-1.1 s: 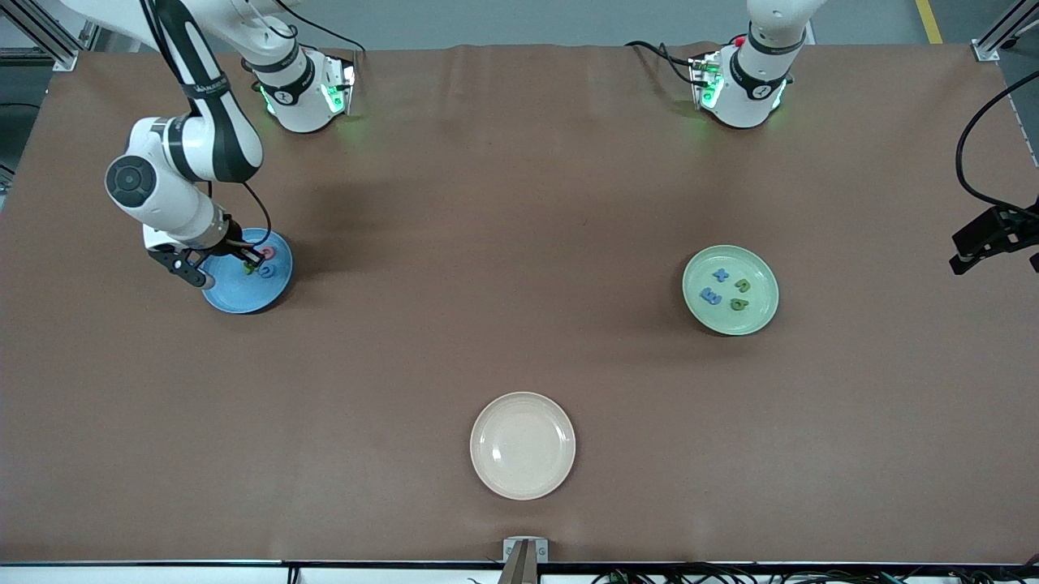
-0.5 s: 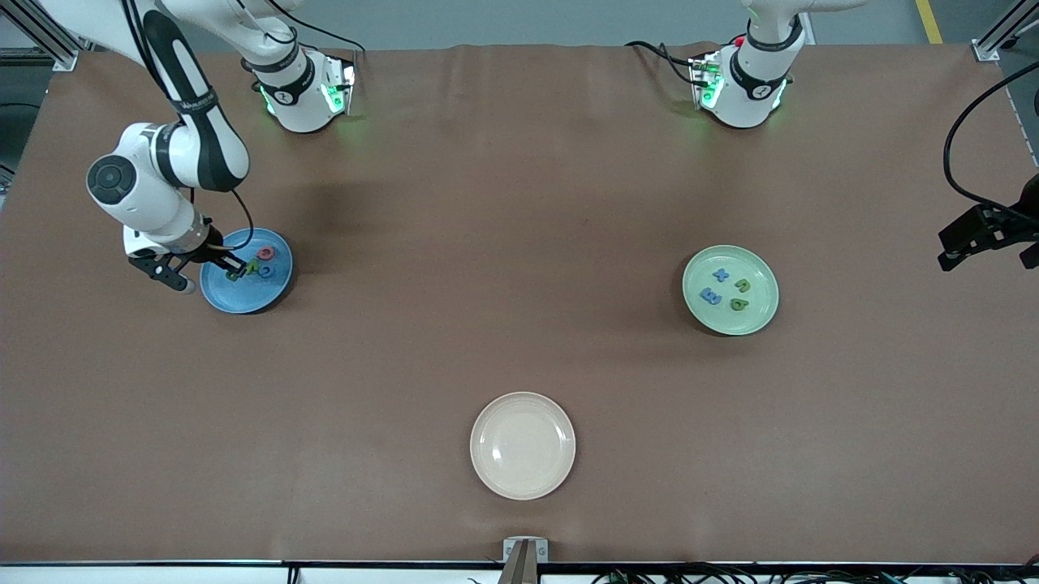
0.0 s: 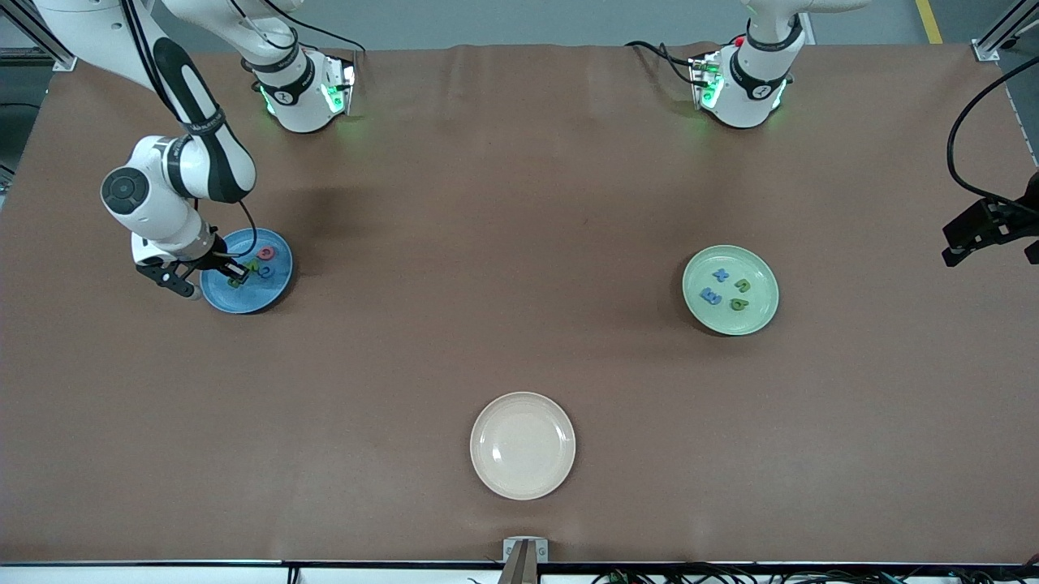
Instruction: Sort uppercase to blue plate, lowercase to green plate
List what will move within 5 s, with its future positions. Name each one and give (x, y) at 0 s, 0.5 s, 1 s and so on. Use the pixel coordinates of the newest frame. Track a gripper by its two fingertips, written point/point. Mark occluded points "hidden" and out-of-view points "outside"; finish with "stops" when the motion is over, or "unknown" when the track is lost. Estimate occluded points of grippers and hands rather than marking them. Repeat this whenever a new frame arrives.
robot's left gripper: (949, 262)/(1025, 259) (948, 262)/(1022, 259) (944, 260)/(1019, 258) (928, 251)/(1001, 248) (920, 246)/(994, 244) (918, 243)/(991, 240) (909, 239)/(978, 237) stops
robot's right gripper: (234, 275)/(242, 280) (236, 276)/(244, 281) (241, 277)/(250, 282) (227, 272)/(259, 288) (210, 267)/(249, 281) (153, 225)/(205, 232) (99, 213)/(161, 219) (76, 227)/(141, 233) (82, 226)/(142, 234) (74, 221)/(137, 229) (59, 208)/(124, 213)

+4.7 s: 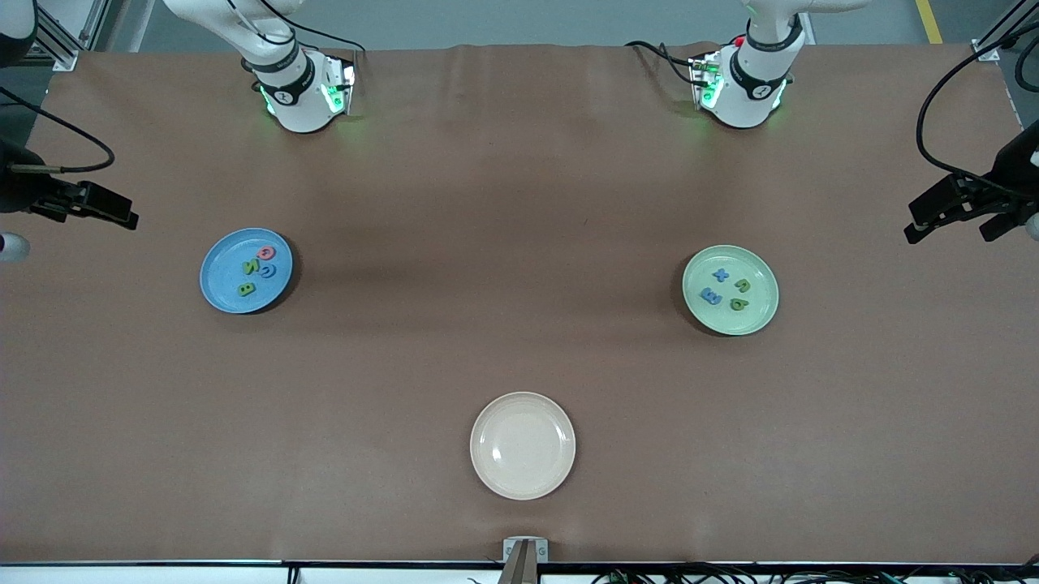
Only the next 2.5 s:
robot's right gripper: (69, 216)/(134, 223) (59, 201)/(125, 205) (60, 195)/(126, 198) (49, 180)/(117, 184) stops

